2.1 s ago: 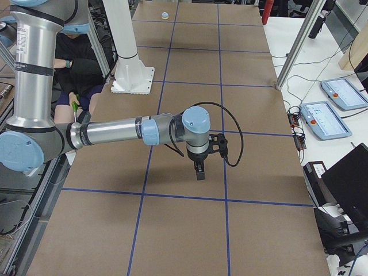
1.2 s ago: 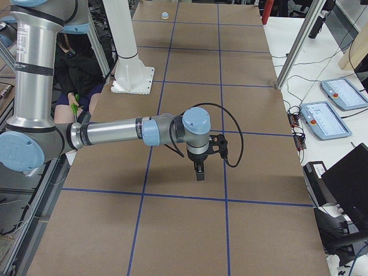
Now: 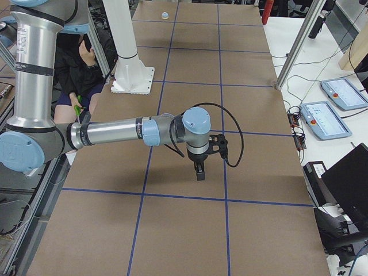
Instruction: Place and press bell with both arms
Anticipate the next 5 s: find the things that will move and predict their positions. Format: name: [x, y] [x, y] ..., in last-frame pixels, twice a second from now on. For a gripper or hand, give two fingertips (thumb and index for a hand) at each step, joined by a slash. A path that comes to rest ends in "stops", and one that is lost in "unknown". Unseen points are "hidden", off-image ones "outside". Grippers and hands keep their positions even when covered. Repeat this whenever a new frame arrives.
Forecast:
small blue and white bell: [165, 16] [165, 16] [165, 16] [165, 16] [165, 16] [165, 16] [165, 16] [165, 16] [165, 16] [165, 16] [172, 19]
hand on the right: [91, 48]/[83, 40] [83, 77]/[81, 76] [75, 102]/[79, 107] [75, 102]/[78, 107] [76, 102]/[79, 108] stops
robot's left gripper: [198, 6]/[195, 10] [184, 12]/[180, 16] [173, 14]/[170, 18] [169, 16]/[166, 20] [166, 17]/[163, 21] [164, 18]/[161, 22] [164, 19]/[161, 23] stops

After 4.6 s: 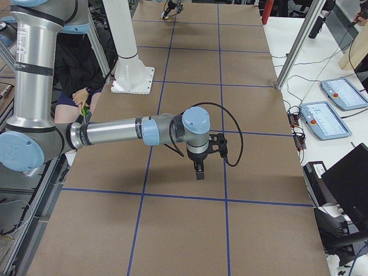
small blue and white bell: [165, 16] [173, 19] [180, 23] [189, 30] [200, 46] [211, 63] [213, 73] [211, 79] [212, 81] stops
robot's left gripper: [164, 21]/[161, 23] [166, 21]/[164, 24] [176, 27]/[173, 29] [190, 31]/[188, 34] [203, 42]/[203, 47] [212, 64]/[213, 70] [210, 75]/[211, 81] [209, 79]/[210, 85] [210, 77]/[212, 85] [217, 70]/[219, 77] [225, 48]/[226, 54]
robot's right gripper: [197, 157]/[200, 177] [197, 157]/[200, 177] [197, 157]/[200, 177] [197, 157]/[200, 177] [197, 157]/[200, 177] [197, 158]/[200, 177] [197, 157]/[200, 176] [197, 156]/[200, 175] [198, 156]/[200, 175] [202, 152]/[204, 171] [213, 131]/[217, 148]

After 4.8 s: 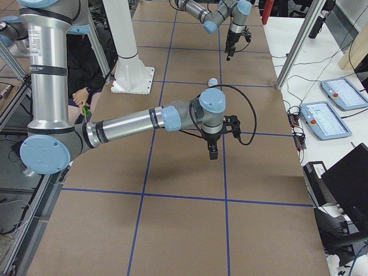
robot's left gripper: [224, 55]/[226, 62] [223, 35]/[223, 41] [218, 16]/[216, 21] [208, 1]/[206, 6] outside/[195, 3] stops
robot's right gripper: [209, 140]/[212, 157] [218, 109]/[225, 124] [219, 84]/[225, 96] [219, 68]/[223, 79] [216, 59]/[219, 68] [213, 65]/[214, 69] [214, 74]/[214, 74] [215, 78]/[215, 78] stops

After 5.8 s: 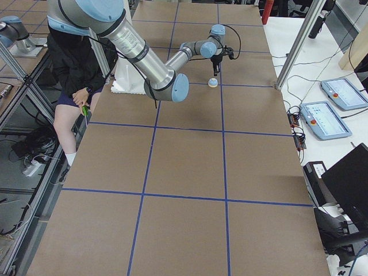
robot's right gripper: [216, 75]/[216, 75] [222, 72]/[223, 76] [232, 84]/[237, 94] [235, 120]/[243, 135] [212, 157]/[221, 175] [200, 164]/[207, 183] stops

